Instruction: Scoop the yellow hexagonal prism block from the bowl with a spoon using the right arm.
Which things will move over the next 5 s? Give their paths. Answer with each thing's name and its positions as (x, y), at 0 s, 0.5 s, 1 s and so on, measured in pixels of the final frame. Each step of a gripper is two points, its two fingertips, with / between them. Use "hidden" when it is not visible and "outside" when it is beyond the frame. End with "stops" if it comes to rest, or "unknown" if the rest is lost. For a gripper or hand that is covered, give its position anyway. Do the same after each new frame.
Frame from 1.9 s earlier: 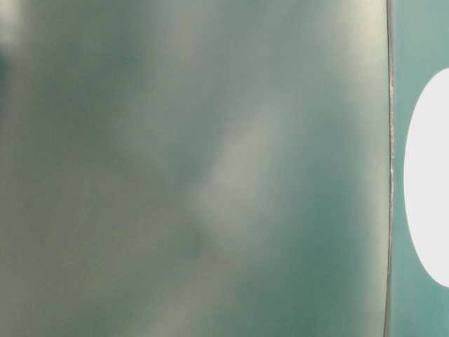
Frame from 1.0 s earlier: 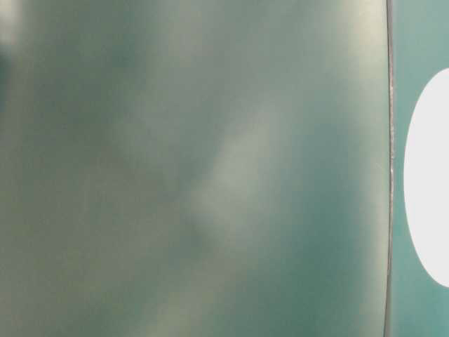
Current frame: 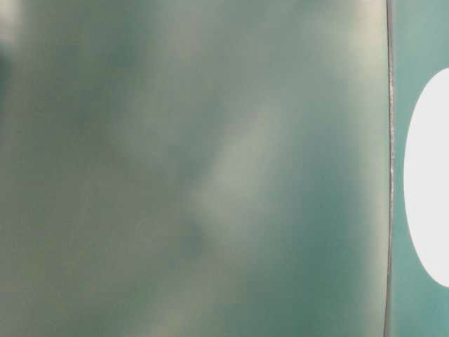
robot's right gripper: outside outside outside outside outside outside outside outside outside outside (306, 0)/(307, 21)

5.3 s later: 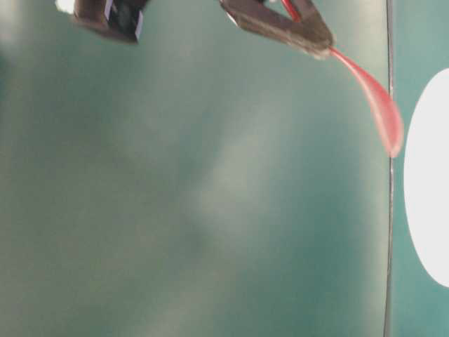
red plastic spoon: (365, 81) (406, 96) (411, 82) (425, 93) (438, 103) (442, 121) (445, 141) (447, 145) (448, 141) (429, 156) (376, 163)
yellow hexagonal block: hidden hidden hidden hidden hidden hidden hidden hidden hidden (448, 221) (396, 221)
robot's right gripper: (320, 44)/(319, 56) (369, 78)/(366, 89) (380, 65)/(373, 74) (386, 67)/(379, 76) (413, 87)/(402, 94) (418, 123)/(405, 126) (423, 146)/(409, 147) (436, 150)/(419, 150) (445, 150)/(428, 150) (418, 152)/(403, 152) (361, 144)/(351, 147)

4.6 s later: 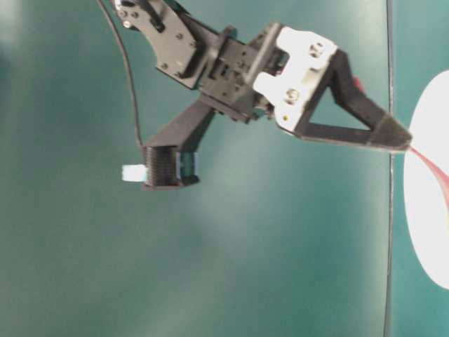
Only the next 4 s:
red plastic spoon: (424, 160) (364, 163) (307, 162) (261, 130) (232, 108) (224, 105) stops
yellow hexagonal block: (448, 221) (383, 221) (320, 217) (269, 187) (238, 165) (230, 162) stops
robot's right gripper: (406, 153)/(392, 153) (349, 142)/(340, 146) (275, 139)/(271, 145) (236, 99)/(234, 110) (197, 70)/(199, 83) stops

